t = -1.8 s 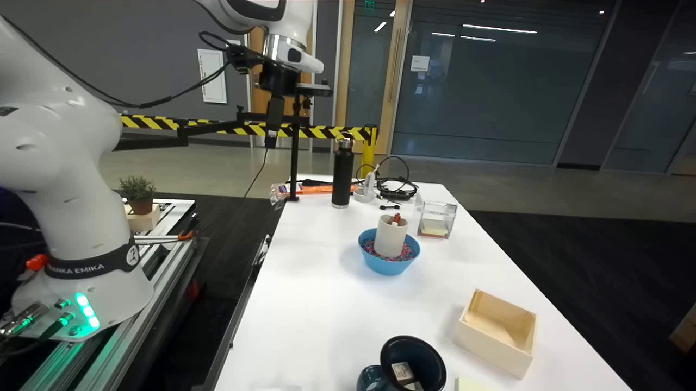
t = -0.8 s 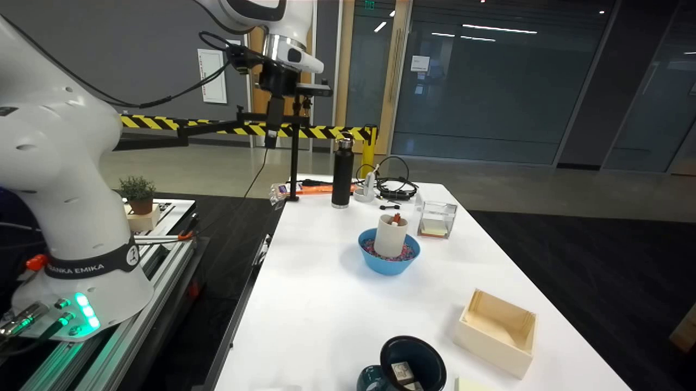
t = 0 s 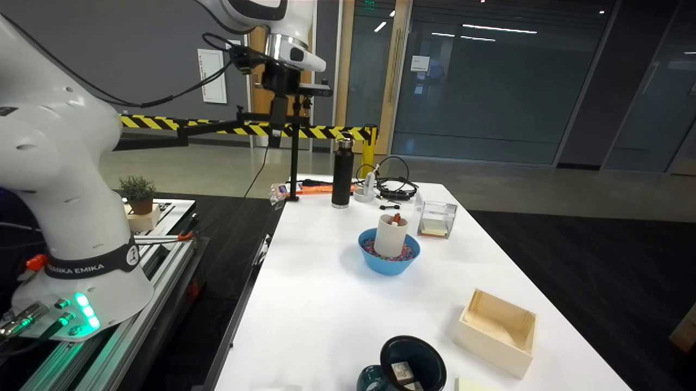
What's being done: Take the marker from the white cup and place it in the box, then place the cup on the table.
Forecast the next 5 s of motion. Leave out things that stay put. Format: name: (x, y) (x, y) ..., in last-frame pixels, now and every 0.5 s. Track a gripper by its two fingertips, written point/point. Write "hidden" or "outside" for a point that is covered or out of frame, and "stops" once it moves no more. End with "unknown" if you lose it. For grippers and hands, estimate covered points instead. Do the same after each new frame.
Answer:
gripper: (274, 147)/(273, 143) (313, 140)/(307, 135) (348, 151)/(335, 147) (356, 163)/(331, 157) (355, 163)/(331, 157) (376, 155)/(350, 151) (379, 174)/(350, 169) (374, 189)/(348, 182) (383, 184)/(357, 177) (386, 191)/(360, 184) (404, 208)/(378, 201)

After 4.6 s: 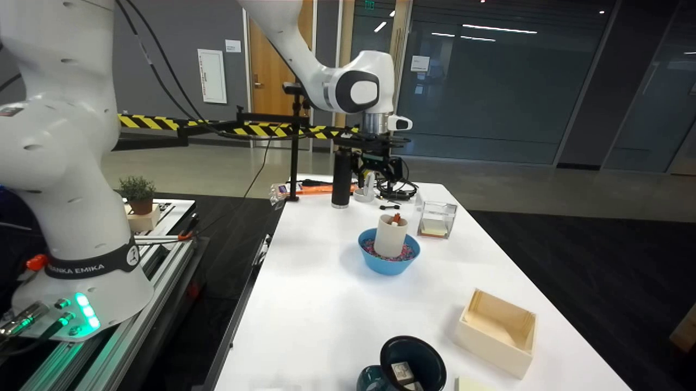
red and white marker: (393, 232) (393, 232) (393, 232) (393, 232) (393, 232) (393, 232) (393, 232) (394, 232) (398, 228) (408, 209) (419, 191)
gripper: (388, 194)/(363, 188) (409, 209)/(383, 202) (413, 208)/(388, 201) (407, 217)/(383, 209) (408, 220)/(384, 212) (409, 219)/(390, 213) (405, 218)/(396, 216) (404, 219)/(397, 217) (406, 218)/(402, 216) (421, 205)/(416, 204) (429, 171)/(425, 170)

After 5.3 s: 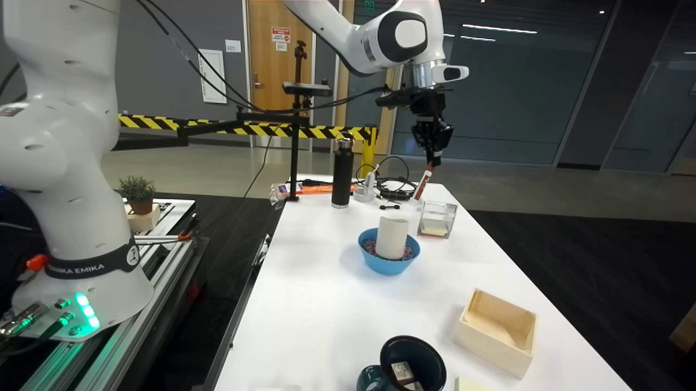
red and white marker: (424, 181) (438, 206) (451, 231) (464, 253) (470, 262) (477, 271) (479, 280) (478, 289) (494, 300) (471, 300) (476, 305)
gripper: (435, 165)/(432, 164) (446, 189)/(442, 187) (461, 226)/(457, 224) (483, 233)/(479, 230) (511, 243)/(505, 240) (496, 250)/(490, 247) (485, 258)/(478, 255) (481, 263)/(465, 257) (485, 212)/(453, 205) (419, 190)/(396, 187) (393, 197)/(374, 192)

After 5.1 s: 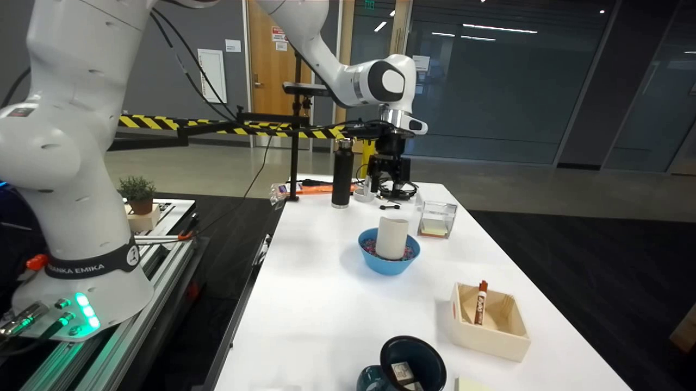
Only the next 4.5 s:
red and white marker: (481, 306) (492, 310) (502, 313) stops
white cup: (391, 237) (391, 237) (392, 236) (397, 231) (401, 226) (403, 226) (397, 246) (390, 266) (383, 279) (377, 283)
gripper: (394, 198)/(375, 193) (409, 220)/(390, 208) (401, 239)/(384, 226) (390, 238)/(382, 232) (395, 226)/(394, 225) (411, 227)/(410, 226) (404, 249)/(403, 248) (395, 272)/(395, 270) (375, 288)/(375, 286) (381, 295)/(385, 285)

